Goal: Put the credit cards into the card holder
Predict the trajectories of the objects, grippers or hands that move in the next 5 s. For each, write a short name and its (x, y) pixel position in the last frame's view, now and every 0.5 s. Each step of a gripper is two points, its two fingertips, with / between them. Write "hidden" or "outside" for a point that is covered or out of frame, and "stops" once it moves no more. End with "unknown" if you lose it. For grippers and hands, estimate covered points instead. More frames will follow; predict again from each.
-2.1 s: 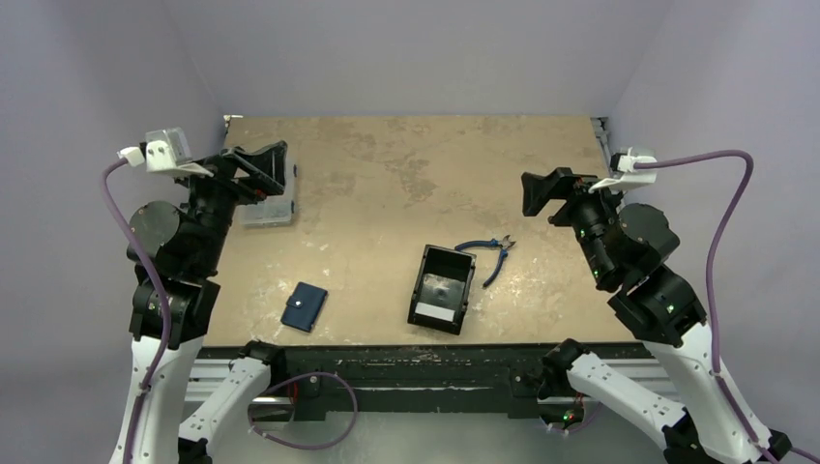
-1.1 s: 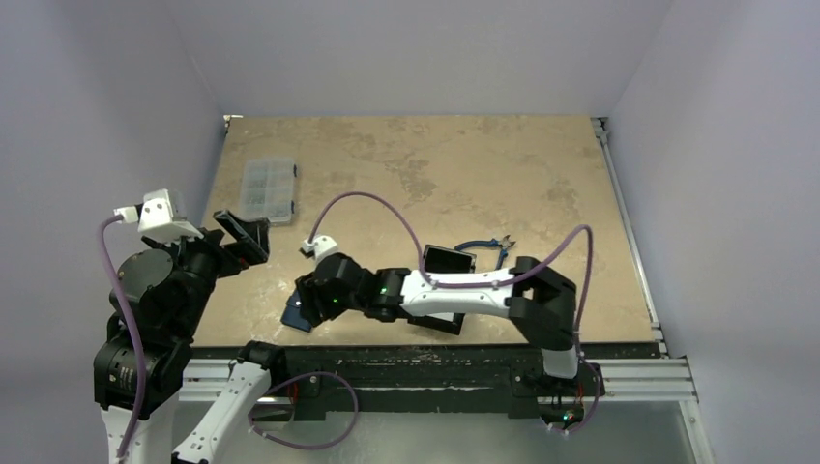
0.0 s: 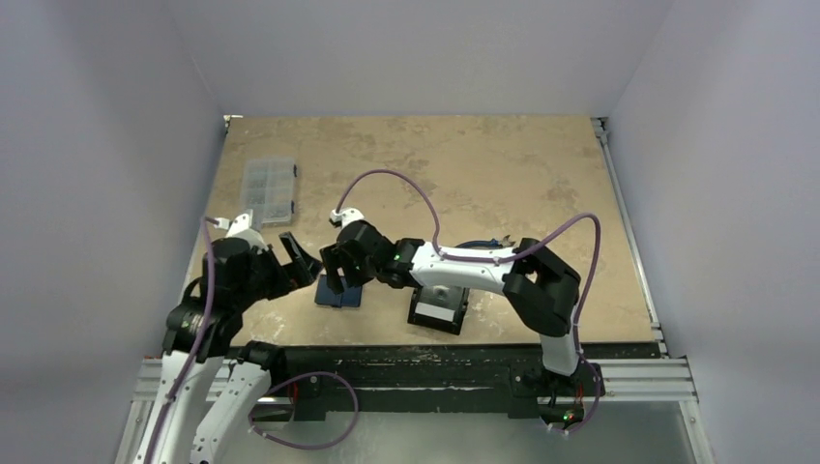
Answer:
blue card holder: (340, 291) (341, 291) (343, 289) (349, 284) (352, 281) (352, 281) (354, 280) (355, 271) (359, 249) (366, 221) (377, 213)
robot's left gripper: (287, 275)/(321, 263) (319, 321)/(336, 297) (324, 304)/(330, 293) (330, 285)/(331, 284) (339, 256)/(340, 255) (324, 276)/(341, 261) (329, 284)/(341, 269) (336, 271)/(337, 271) (341, 242)/(342, 241) (347, 211)/(347, 211) (350, 208)/(350, 208)
robot's right gripper: (330, 282)/(355, 270) (352, 269)/(368, 262) (352, 280)/(366, 273) (353, 280)/(367, 273) (353, 273)/(371, 262) (357, 260)/(370, 254) (363, 270)/(366, 269) (365, 273)/(371, 271) (356, 257)/(375, 249) (377, 237)/(389, 224) (377, 217)/(378, 216)

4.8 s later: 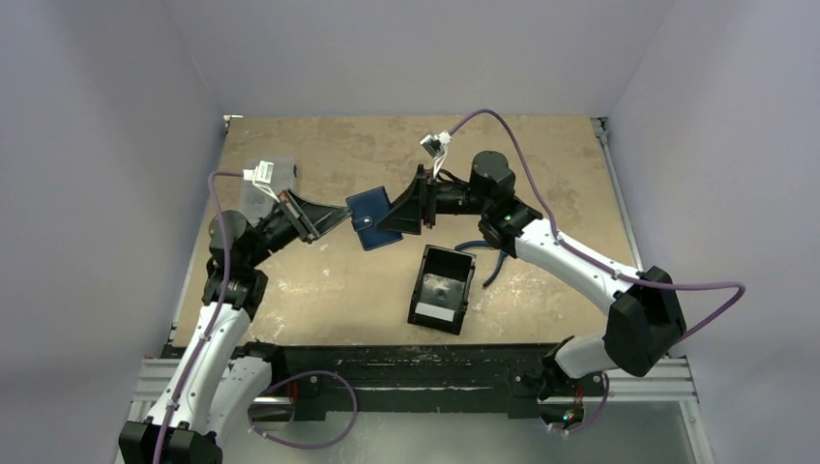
blue card holder: (374, 218) (382, 203) (374, 209) (378, 208) (379, 214) (379, 218) (379, 219) (376, 223) (359, 239) (343, 282) (352, 287)
robot's left gripper: (350, 209)/(350, 209) (328, 204)/(348, 191) (348, 218)/(361, 212) (357, 219)/(374, 213) (357, 213)/(366, 210) (343, 225)/(359, 221) (348, 226)/(377, 222) (350, 228)/(365, 224) (337, 247)/(338, 247) (332, 274)/(334, 273) (336, 272)/(338, 272)
robot's right gripper: (377, 225)/(380, 216) (386, 202)/(387, 202) (378, 207)/(378, 207) (379, 208)/(380, 208) (377, 209)/(377, 209) (384, 212)/(384, 212) (383, 218)/(383, 218) (385, 220)/(385, 220) (363, 236)/(366, 235) (354, 272)/(373, 265) (354, 264)/(368, 256)

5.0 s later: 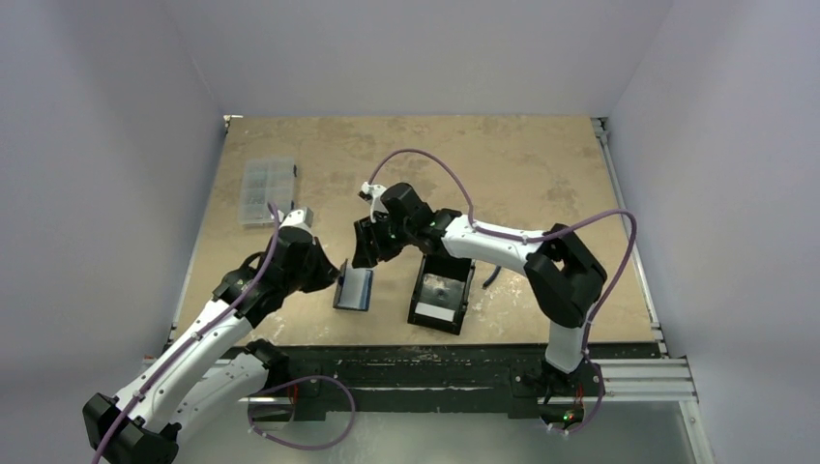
blue card holder: (352, 287) (342, 285) (335, 285) (332, 287) (332, 287) (332, 287) (332, 287) (332, 287) (332, 287) (345, 267) (342, 260)
robot's left gripper: (336, 272)/(338, 272) (315, 280)/(316, 279) (305, 288)/(306, 286) (303, 291)/(304, 290) (302, 292)/(303, 290) (302, 291)/(303, 290) (302, 291)/(303, 290) (302, 291)/(303, 290) (303, 291)/(304, 290) (325, 279)/(326, 278) (307, 288)/(328, 273)
robot's right gripper: (354, 265)/(367, 258) (347, 280)/(362, 276) (340, 293)/(352, 291) (335, 295)/(349, 292) (333, 295)/(343, 292) (335, 295)/(341, 293) (338, 301)/(347, 298) (336, 299)/(344, 298) (330, 298)/(335, 298) (342, 276)/(342, 276) (335, 268)/(341, 264)

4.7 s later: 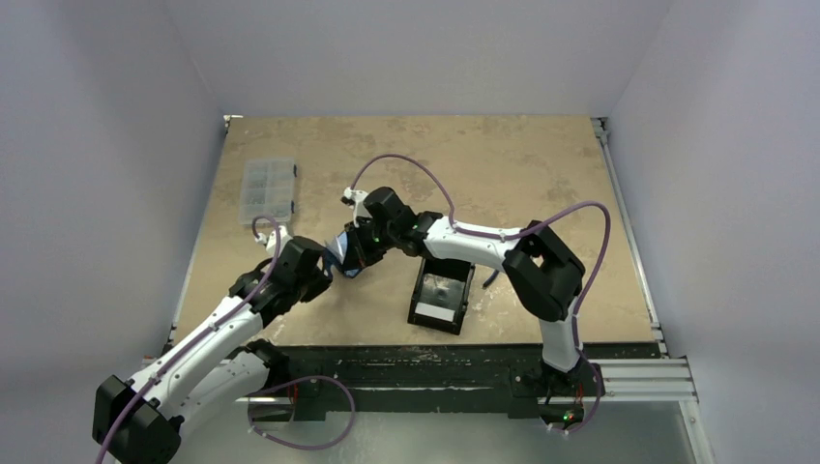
blue card holder: (345, 254) (339, 265) (334, 276) (334, 279) (337, 276) (339, 273) (340, 270) (341, 268) (341, 268) (341, 265) (336, 271)
robot's left gripper: (325, 281)/(328, 279) (301, 281)/(323, 263) (302, 267)/(330, 254) (304, 289)/(309, 285) (326, 286)/(328, 284) (331, 284)/(332, 283) (331, 285)/(333, 283) (331, 284)/(333, 283) (332, 284)/(334, 282) (331, 286)/(335, 282) (298, 261)/(312, 249)
robot's right gripper: (344, 267)/(344, 267) (336, 278)/(342, 274) (331, 282)/(336, 281) (341, 281)/(349, 280) (337, 282)/(350, 282) (350, 279)/(367, 278) (345, 269)/(362, 268) (344, 272)/(360, 272) (344, 273)/(364, 269) (341, 267)/(345, 266) (349, 265)/(349, 265)

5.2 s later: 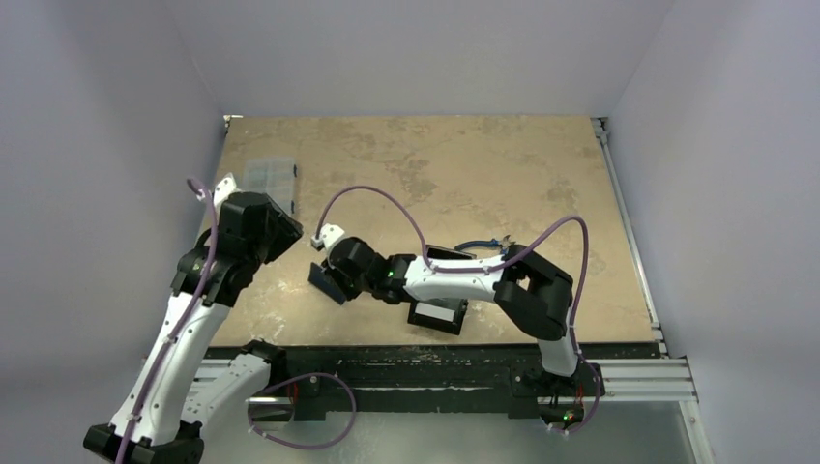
blue card holder: (328, 283) (314, 304) (323, 301) (324, 301) (323, 301) (328, 287) (339, 263) (341, 277) (349, 288) (357, 304) (343, 304)
robot's left gripper: (284, 238)/(300, 225) (292, 242)/(304, 234) (294, 256)/(307, 248) (307, 264)/(321, 253) (302, 269)/(316, 257) (302, 269)/(316, 257) (301, 239)/(314, 232) (312, 245)/(320, 239) (341, 269)/(343, 267) (341, 305)/(342, 304) (340, 304)/(342, 303)
robot's right gripper: (337, 283)/(338, 281) (322, 297)/(322, 297) (334, 284)/(334, 284) (340, 267)/(350, 257) (340, 303)/(351, 297) (336, 294)/(336, 294) (358, 247)/(358, 247) (361, 286)/(361, 286) (355, 302)/(356, 301) (345, 326)/(357, 303) (355, 289)/(371, 270)

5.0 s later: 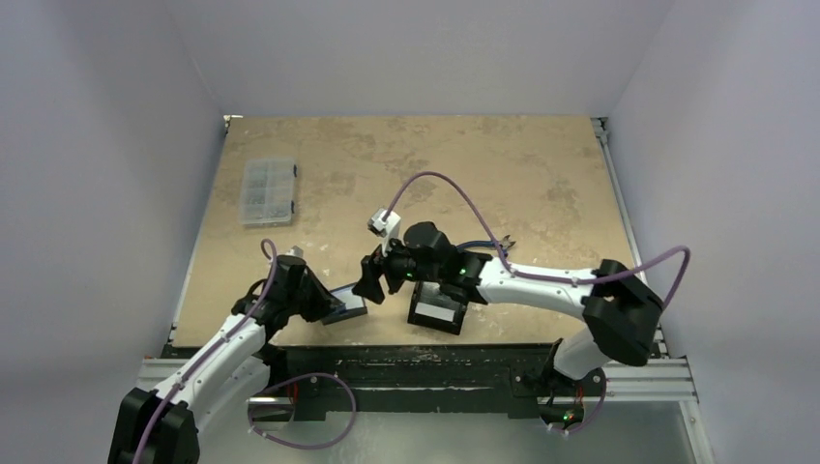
blue card holder: (342, 304) (338, 305) (348, 303) (366, 282) (357, 290) (348, 307) stops
robot's left gripper: (340, 304)/(341, 303) (340, 304)/(342, 303) (331, 278)/(344, 268) (340, 271)/(349, 264) (349, 285)/(350, 284) (343, 301)/(344, 300) stops
robot's right gripper: (353, 291)/(367, 272) (347, 321)/(349, 318) (353, 317)/(353, 317) (357, 299)/(357, 299) (351, 302)/(351, 302) (346, 344)/(358, 325) (352, 296)/(358, 290) (349, 311)/(354, 304) (348, 310)/(352, 305) (352, 308)/(358, 301) (353, 306)/(364, 296)

